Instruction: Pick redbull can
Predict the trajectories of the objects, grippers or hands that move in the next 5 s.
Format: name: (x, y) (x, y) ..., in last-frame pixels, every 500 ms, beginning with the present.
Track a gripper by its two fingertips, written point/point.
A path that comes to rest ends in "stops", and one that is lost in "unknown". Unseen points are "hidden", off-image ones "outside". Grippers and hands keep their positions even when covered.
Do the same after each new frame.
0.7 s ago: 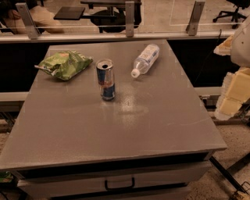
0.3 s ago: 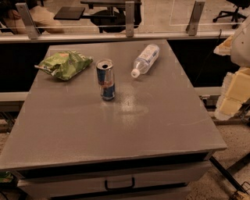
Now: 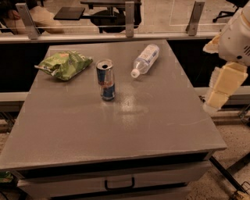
blue and silver Red Bull can: (106, 80) (106, 80) (106, 80) (106, 80) (106, 80) (106, 80) (106, 80) (106, 80) (106, 80) (106, 70) (108, 58)
robot gripper: (209, 111)/(207, 98) (183, 103)/(182, 91) (159, 97)/(159, 86) (139, 93)/(139, 82) (123, 90)/(124, 79) (114, 90)/(115, 79) (106, 91)/(108, 80) (101, 88)/(103, 75) (100, 81)/(102, 69) (101, 71)/(103, 59) (102, 58)/(105, 46)

